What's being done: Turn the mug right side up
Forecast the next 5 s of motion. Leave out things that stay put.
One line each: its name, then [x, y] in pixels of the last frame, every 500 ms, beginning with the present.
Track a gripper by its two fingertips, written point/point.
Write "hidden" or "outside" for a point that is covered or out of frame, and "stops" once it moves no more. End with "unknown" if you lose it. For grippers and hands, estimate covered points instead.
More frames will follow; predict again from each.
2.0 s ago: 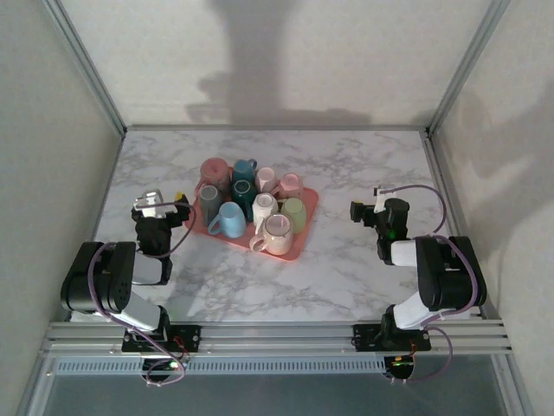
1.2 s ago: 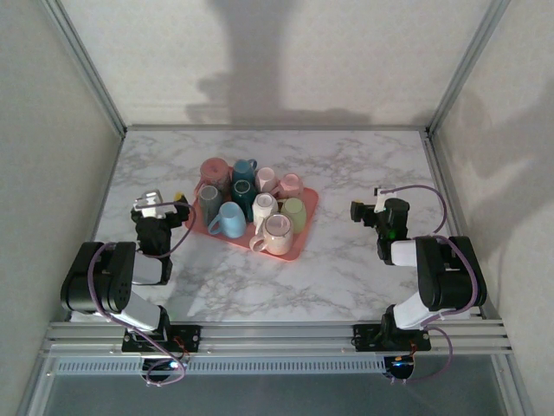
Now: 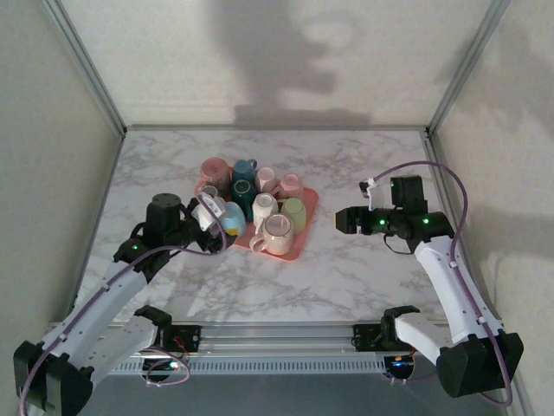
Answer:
large pale pink mug: [276, 234] [276, 234] [276, 234] [276, 234] [276, 234] [276, 220] [275, 184] [273, 147] [269, 138] [270, 135] [273, 136]
robot's left gripper: [219, 205]/[236, 228] [244, 226]/[251, 246] [253, 228]/[259, 245] [256, 232]/[260, 245] [260, 236]/[262, 240] [259, 234]/[260, 239] [254, 204]/[257, 207] [258, 163]/[260, 163] [260, 159]/[261, 156] [263, 153]/[263, 151] [269, 157]/[270, 155]
robot's right gripper: [335, 220]/[351, 219] [332, 228]/[346, 229] [332, 232]/[346, 233] [332, 234]/[346, 235] [331, 234]/[345, 235] [332, 233]/[346, 234] [328, 227]/[339, 228] [322, 213]/[328, 213] [314, 180]/[316, 185] [294, 168]/[294, 175] [286, 159]/[286, 166]

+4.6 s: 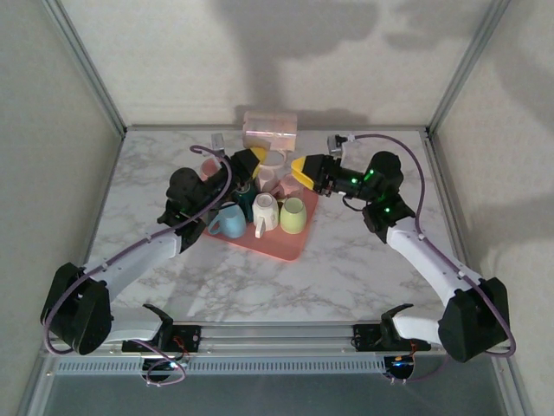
large pale pink mug: [270, 134] [274, 136] [278, 138] [283, 140] [302, 141] [326, 153] [349, 159] [365, 157] [365, 153] stops
robot's left gripper: [264, 154]/[264, 152] [270, 157]/[270, 155] [273, 157]/[273, 155] [272, 161]/[275, 155] [258, 166]/[265, 161] [256, 163]/[270, 166] [261, 170]/[276, 176] [268, 175]/[283, 181] stops
robot's right gripper: [292, 165]/[293, 171] [286, 158]/[286, 165] [283, 157]/[283, 160] [285, 160]/[285, 162] [304, 160]/[305, 162] [336, 170]/[340, 171] [351, 178]/[355, 179] [365, 169]/[369, 169] [366, 160]/[370, 160] [362, 159]/[366, 159] [360, 160]/[365, 160]

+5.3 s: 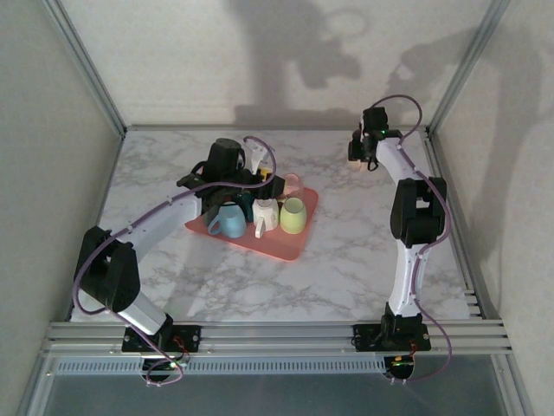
white faceted mug: [265, 213] [265, 213] [265, 213] [265, 213] [265, 213] [266, 213] [266, 212] [266, 212] [267, 211] [272, 198] [279, 181]
robot's left gripper: [271, 175]/[285, 183] [254, 181]/[270, 190] [240, 209]/[255, 212] [247, 227]/[262, 230] [252, 225]/[265, 227] [254, 224]/[265, 226] [257, 225]/[267, 227] [262, 223]/[265, 224] [262, 223]/[265, 223] [267, 210]/[270, 210] [278, 190]/[281, 190]
robot's right gripper: [355, 154]/[371, 154] [364, 163]/[383, 166] [335, 207]/[348, 212] [329, 207]/[341, 212] [328, 206]/[339, 212] [326, 206]/[338, 213] [326, 206]/[337, 212] [326, 204]/[337, 211] [327, 204]/[338, 210] [328, 202]/[339, 208] [326, 198]/[336, 204]

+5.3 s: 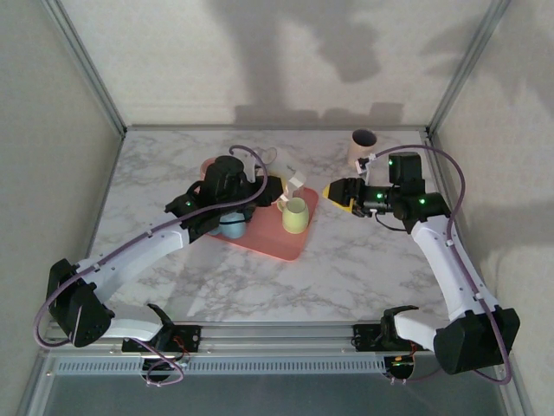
white faceted mug: [283, 171] [284, 151] [281, 147] [282, 145] [283, 146] [282, 146] [284, 151] [315, 156] [348, 167] [370, 176] [384, 174]
robot's left gripper: [280, 183]/[283, 182] [280, 166]/[282, 166] [279, 163]/[280, 163] [279, 162]/[280, 162] [282, 164]/[283, 163] [282, 165]/[282, 164] [280, 171]/[284, 167] [270, 174]/[281, 172] [267, 178]/[285, 180] [268, 181]/[287, 184] [269, 182]/[288, 185]
robot's right gripper: [324, 194]/[332, 201] [319, 187]/[323, 195] [310, 173]/[311, 180] [303, 167]/[301, 174] [295, 166]/[293, 171] [293, 166]/[293, 168] [294, 169]/[294, 171] [320, 170]/[321, 172] [349, 175]/[352, 176] [374, 194]/[378, 195] [387, 186]/[391, 186]

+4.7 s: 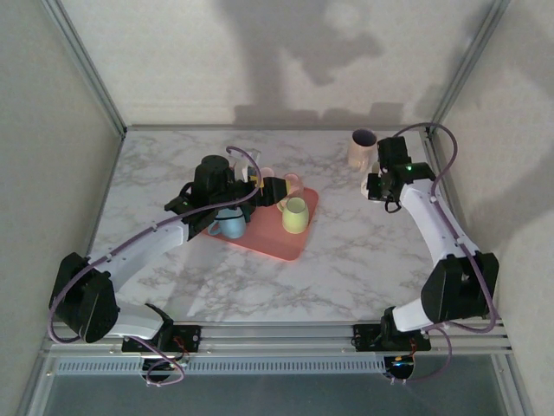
white faceted mug: [378, 179] [388, 170] [392, 161] [389, 156] stops
robot's left gripper: [268, 182]/[288, 184] [269, 183]/[289, 186] [268, 185]/[288, 187] [267, 186]/[287, 187] [266, 187]/[286, 188] [257, 188]/[278, 189] [249, 196]/[270, 208] [246, 203]/[266, 218] [240, 205]/[262, 218] stops
robot's right gripper: [379, 191]/[383, 192] [392, 182]/[396, 182] [391, 171]/[395, 172] [388, 166]/[392, 166] [384, 162]/[395, 164] [384, 168]/[400, 172] [355, 195]/[367, 199] [344, 212]/[357, 219] [314, 211]/[328, 225] [298, 204]/[312, 227] [291, 199]/[302, 221]

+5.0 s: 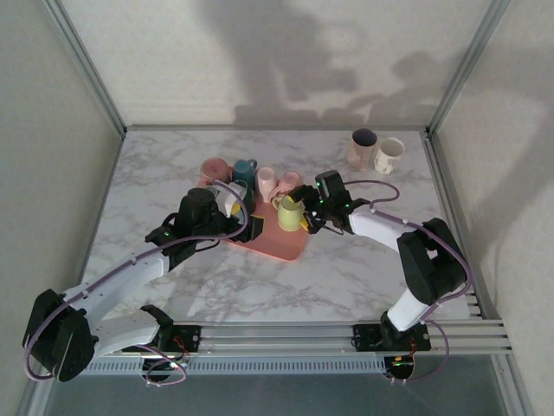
light green mug: [290, 213] [290, 216] [290, 218] [290, 218] [290, 218] [289, 220] [290, 225] stops
robot's left gripper: [240, 207]/[262, 218] [240, 209]/[262, 221] [246, 189]/[265, 209] [239, 192]/[259, 210] [239, 194]/[259, 211] [239, 195]/[259, 212] [243, 195]/[259, 218] [262, 191]/[264, 218] [277, 203]/[273, 218] [282, 206]/[276, 220] [282, 212]/[278, 222]
robot's right gripper: [290, 199]/[301, 220] [293, 211]/[308, 226] [289, 199]/[306, 214] [288, 204]/[299, 230] [289, 201]/[295, 228] [284, 208]/[295, 231] [290, 209]/[310, 222] [318, 199]/[340, 208] [338, 199]/[356, 212] [340, 201]/[356, 214] [342, 200]/[358, 213]

